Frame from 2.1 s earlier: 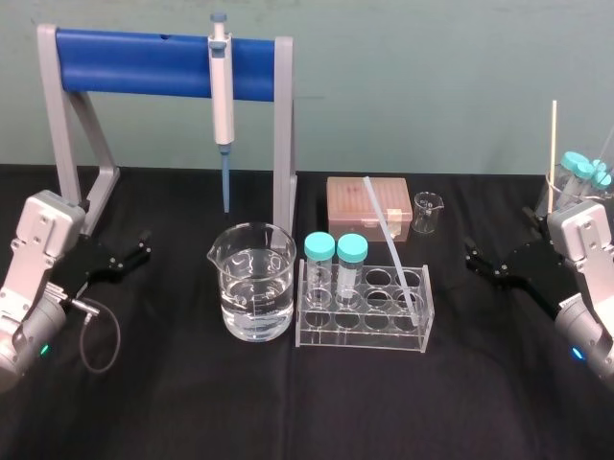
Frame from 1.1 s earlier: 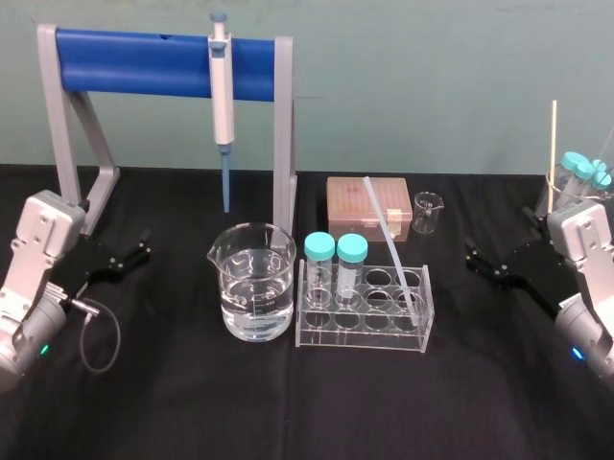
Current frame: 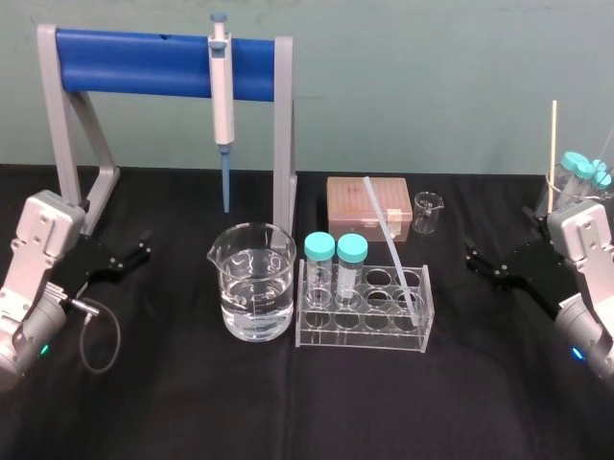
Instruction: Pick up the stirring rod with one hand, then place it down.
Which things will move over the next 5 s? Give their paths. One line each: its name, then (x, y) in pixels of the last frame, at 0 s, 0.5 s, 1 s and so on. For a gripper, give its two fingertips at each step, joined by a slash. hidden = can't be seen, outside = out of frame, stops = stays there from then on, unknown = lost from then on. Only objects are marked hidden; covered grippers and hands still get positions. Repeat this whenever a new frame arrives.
translucent white stirring rod: (391, 251) (391, 251) (391, 251) (391, 251) (391, 251) (391, 251) (391, 251) (391, 251) (394, 247) (400, 238) (406, 228)
robot's right gripper: (464, 238)/(518, 211) (470, 239)/(523, 212) (482, 219)/(530, 195) (428, 209)/(470, 183) (376, 213)/(415, 184) (357, 208)/(397, 181) (352, 208)/(393, 184) (353, 208)/(392, 184) (361, 202)/(384, 188) (373, 198)/(378, 195) (383, 180)/(387, 177)

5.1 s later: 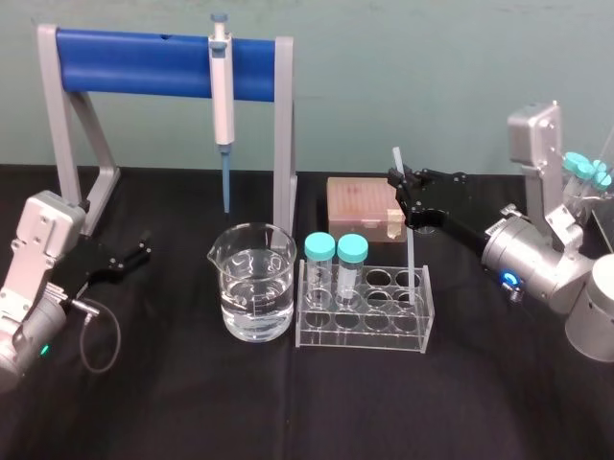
translucent white stirring rod: (408, 226) (418, 191) (434, 163) (448, 152) (448, 154) (447, 156) (446, 157) (445, 159) (443, 160) (440, 163) (432, 176)
robot's right gripper: (388, 171)/(392, 168) (398, 150)/(402, 148) (429, 97)/(434, 95) (443, 91)/(447, 89) (442, 95)/(446, 92) (439, 98)/(444, 96) (438, 99)/(442, 97) (436, 101)/(441, 99) (435, 102)/(439, 100) (432, 105)/(437, 103) (413, 145)/(417, 143)

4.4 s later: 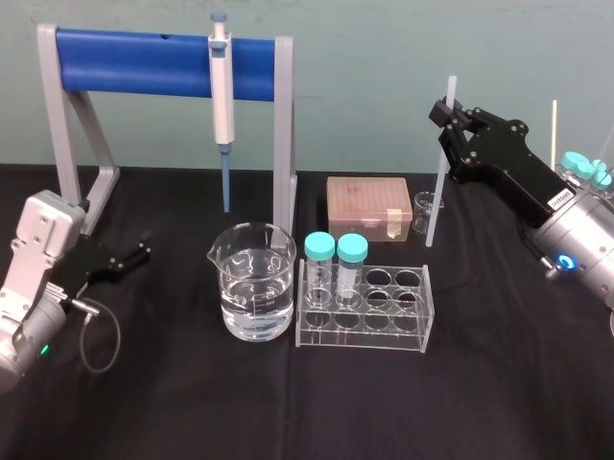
translucent white stirring rod: (442, 161) (433, 173) (424, 185) (415, 197) (411, 210) (406, 222) (403, 232) (403, 237) (403, 239) (397, 244) (391, 251)
robot's right gripper: (433, 103)/(437, 101) (415, 142)/(419, 139) (412, 144)/(416, 142) (404, 144)/(408, 142) (394, 162)/(398, 160) (390, 174)/(394, 172) (387, 183)/(391, 181) (387, 188)/(391, 186) (387, 190)/(392, 188) (379, 190)/(395, 182) (368, 194)/(404, 177)

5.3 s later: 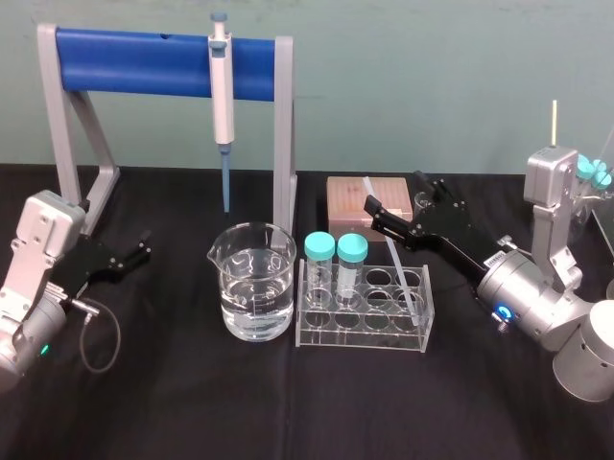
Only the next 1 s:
robot's right gripper: (364, 197)/(408, 176) (431, 171)/(485, 159) (440, 197)/(493, 185)

